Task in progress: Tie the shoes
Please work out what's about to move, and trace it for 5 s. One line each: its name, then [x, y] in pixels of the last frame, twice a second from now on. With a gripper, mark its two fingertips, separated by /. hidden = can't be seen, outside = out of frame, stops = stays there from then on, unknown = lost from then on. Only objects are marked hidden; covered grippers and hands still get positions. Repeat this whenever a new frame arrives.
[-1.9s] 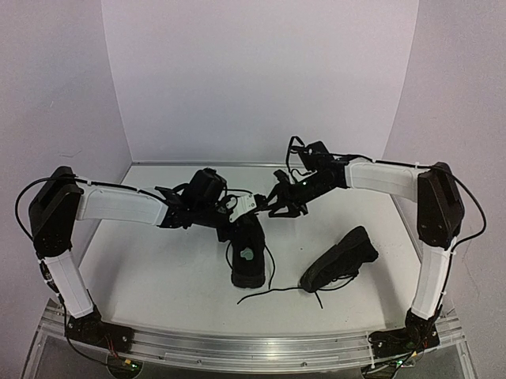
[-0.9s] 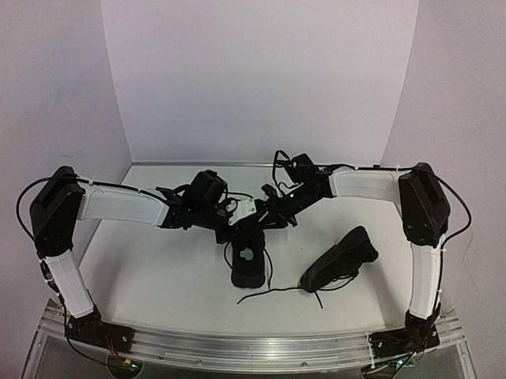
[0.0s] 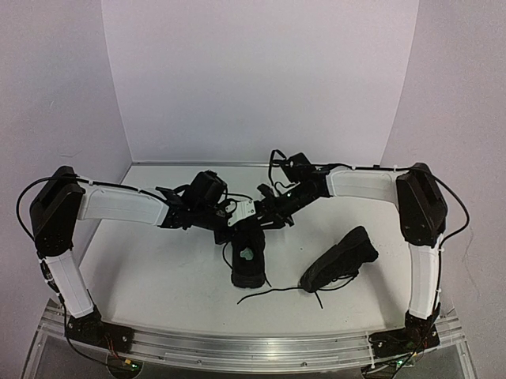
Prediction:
left gripper: [241, 233]/[239, 236] [240, 235]/[239, 238] [240, 236]/[238, 238] [239, 237]/[237, 239] [239, 235]/[238, 237] [239, 233]/[237, 236] [235, 233]/[234, 236] [236, 215]/[233, 219] [247, 205]/[242, 210] [253, 213]/[247, 222] [253, 208]/[249, 215]

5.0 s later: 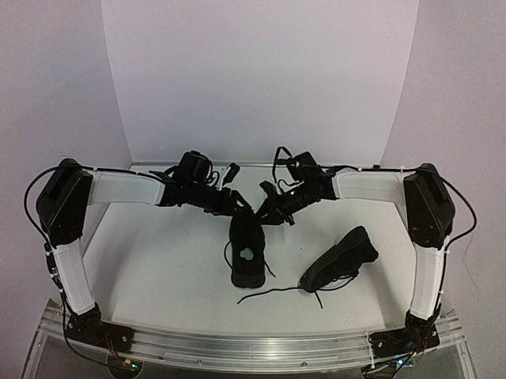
left gripper: [253, 208]/[249, 215] [253, 209]/[251, 213] [249, 214]/[248, 216] [240, 215]/[238, 218] [235, 219]/[233, 220] [233, 220]/[232, 221] [230, 219]/[229, 222] [232, 216]/[231, 220] [224, 231]/[222, 235] [223, 242]/[222, 245] [225, 245]/[223, 249]
right gripper: [254, 221]/[255, 223] [253, 221]/[254, 223] [255, 222]/[256, 224] [259, 224]/[260, 227] [274, 234]/[275, 236] [281, 238]/[281, 240] [283, 241]/[285, 243] [264, 224]/[273, 231] [262, 229]/[270, 235] [259, 234]/[264, 240] [255, 237]/[259, 243]

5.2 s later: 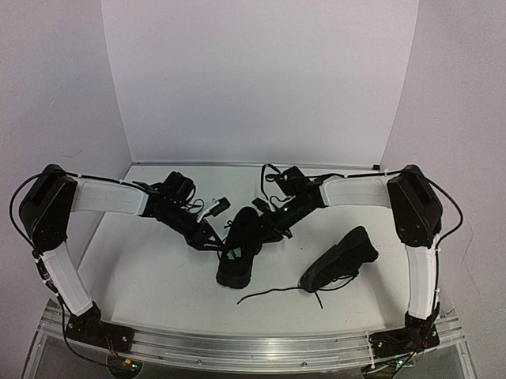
left gripper: [225, 246]/[224, 250] [231, 245]/[229, 250] [232, 234]/[230, 238] [226, 214]/[224, 217] [228, 221]/[227, 223] [236, 226]/[234, 229] [237, 223]/[235, 227] [233, 219]/[231, 222] [227, 215]/[226, 218] [227, 215]/[225, 217] [231, 217]/[228, 220]
right gripper: [253, 238]/[257, 244] [257, 234]/[260, 237] [260, 230]/[261, 232] [259, 230]/[261, 232] [259, 230]/[261, 232] [259, 230]/[261, 232] [259, 230]/[261, 233] [260, 231]/[262, 234] [261, 232]/[263, 235] [262, 232]/[264, 234] [263, 229]/[264, 231]

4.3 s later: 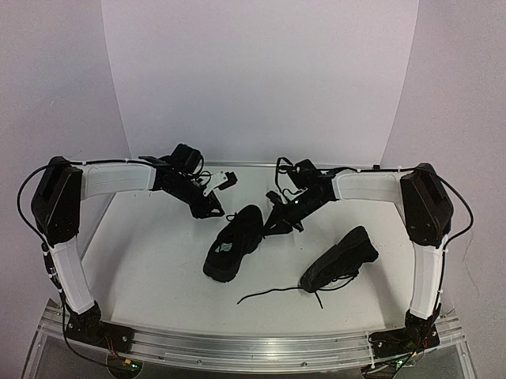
black shoe with green insole patch: [234, 243] [238, 245] [241, 247] [245, 249] [245, 249] [245, 249] [245, 249] [244, 249] [238, 247] stops
left gripper: [225, 213]/[223, 216] [229, 216]/[226, 219] [234, 219]/[230, 222] [239, 222]/[233, 225] [235, 220]/[231, 224] [230, 217]/[228, 221] [225, 214]/[223, 217] [222, 212]/[221, 215] stops
right gripper: [262, 233]/[263, 235] [262, 230]/[264, 232] [263, 227]/[264, 229] [264, 224]/[265, 227] [264, 225]/[265, 227] [264, 226]/[265, 228] [265, 227]/[266, 230] [265, 227]/[266, 230] [266, 226]/[267, 229] [269, 223]/[270, 225] [272, 220]/[273, 222]

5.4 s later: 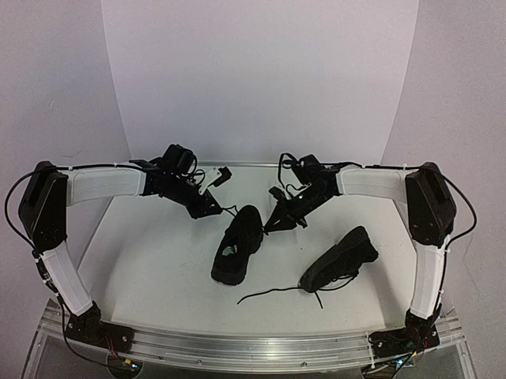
left gripper: [223, 209]/[221, 213] [232, 223]/[228, 227] [233, 226]/[230, 231] [228, 229]/[227, 233] [233, 224]/[228, 230] [245, 218]/[239, 226] [246, 217]/[240, 224] [247, 211]/[241, 219] [244, 214]/[240, 219] [238, 217]/[235, 221] [236, 213]/[234, 216]

